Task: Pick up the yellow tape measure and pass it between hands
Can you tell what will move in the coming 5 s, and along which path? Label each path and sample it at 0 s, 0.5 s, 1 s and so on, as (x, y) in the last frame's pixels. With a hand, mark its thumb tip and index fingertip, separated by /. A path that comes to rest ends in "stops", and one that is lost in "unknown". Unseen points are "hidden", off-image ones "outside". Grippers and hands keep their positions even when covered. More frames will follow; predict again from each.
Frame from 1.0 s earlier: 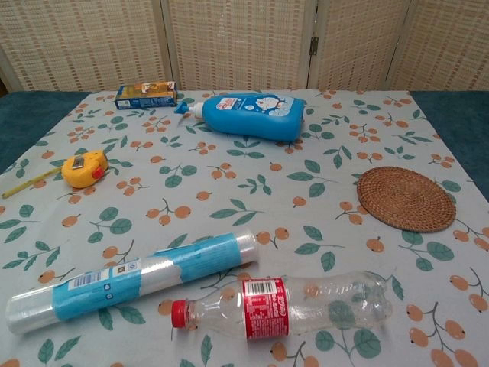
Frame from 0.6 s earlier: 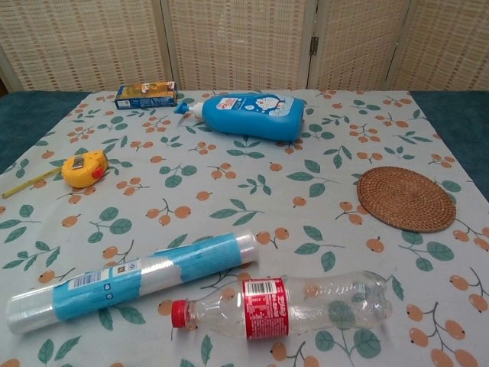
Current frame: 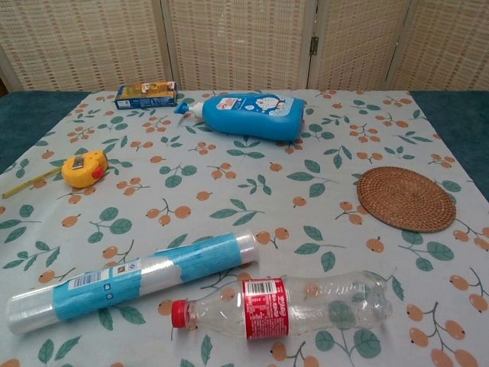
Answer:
yellow tape measure: (85, 169) (85, 169) (85, 169) (85, 169) (87, 170) (87, 171) (87, 171) (87, 171) (87, 171) (98, 161) (146, 131)
left robot hand: outside (46, 158)/(81, 83) (79, 165)/(108, 124) (93, 148)/(108, 141) (99, 149)/(109, 153) (100, 145)/(110, 137) (73, 183)/(103, 141) (77, 183)/(100, 152) (77, 184)/(96, 155) (89, 175)/(105, 145) (136, 149)/(154, 110)

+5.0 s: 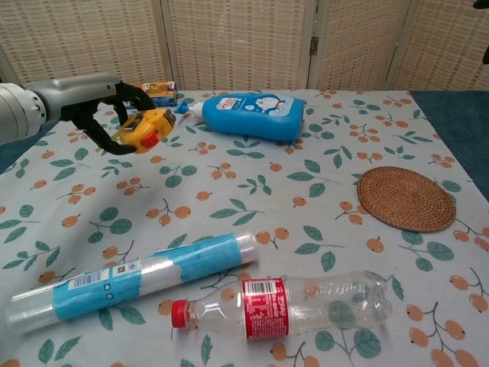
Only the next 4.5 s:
yellow tape measure: (146, 131) (202, 111) (233, 115) (249, 115) (259, 116) (258, 118) (254, 122) (249, 127) (224, 133) (180, 139)
left robot hand: (136, 149)/(154, 110) (189, 132)/(212, 89) (220, 138)/(244, 93) (236, 138)/(259, 92) (246, 138)/(270, 92) (245, 140)/(269, 95) (242, 143)/(266, 99) (237, 147)/(260, 104) (212, 153)/(234, 111) (169, 158)/(190, 118)
right robot hand: outside (395, 94)/(375, 68) (342, 100)/(325, 78) (312, 110)/(299, 90) (296, 115)/(284, 95) (300, 122)/(291, 103) (301, 123)/(300, 110) (300, 119)/(301, 111) (321, 113)/(322, 106) (380, 95)/(381, 86)

